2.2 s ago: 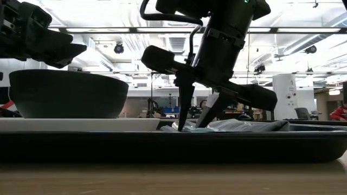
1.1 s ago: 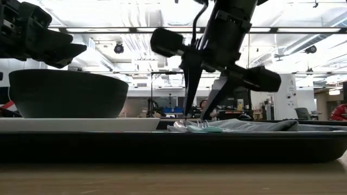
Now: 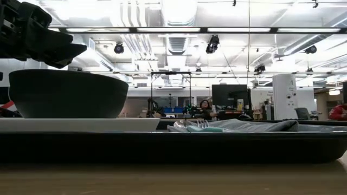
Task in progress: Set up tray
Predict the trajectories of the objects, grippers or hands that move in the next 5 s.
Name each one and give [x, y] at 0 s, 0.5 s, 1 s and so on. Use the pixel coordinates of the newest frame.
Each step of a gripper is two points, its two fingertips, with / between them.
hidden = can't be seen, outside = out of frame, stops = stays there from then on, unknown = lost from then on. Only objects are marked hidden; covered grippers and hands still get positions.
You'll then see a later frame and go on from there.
table knife: hidden hidden hidden hidden hidden hidden hidden [340, 102] [320, 93] [272, 106] [261, 122]
robot's right gripper: outside outside outside outside outside outside outside outside [322, 96]/[323, 96] [243, 105]/[244, 105] [239, 124]/[240, 124]

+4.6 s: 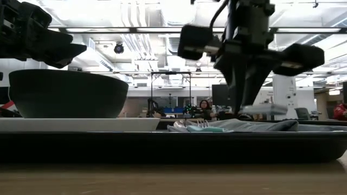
table knife: [261, 109] [261, 125] [253, 126] [245, 127] [241, 127] stops
gray cloth napkin: [234, 126] [235, 127] [231, 128] [227, 129] [224, 129] stops
robot's right gripper: [241, 112]/[242, 112] [243, 126]/[244, 127] [247, 145]/[248, 145] [235, 140]/[248, 142] [233, 136]/[245, 138] [223, 103]/[232, 105] [212, 95]/[220, 97] [210, 94]/[214, 96] [182, 72]/[181, 74] [224, 61]/[219, 61] [236, 53]/[233, 54]

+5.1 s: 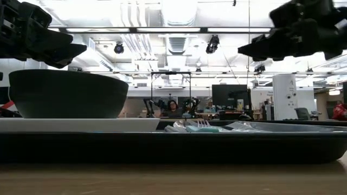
robot's right gripper: [239, 51]/[236, 52] [249, 49]/[246, 49] [258, 54]/[255, 54] [264, 71]/[262, 71] stops

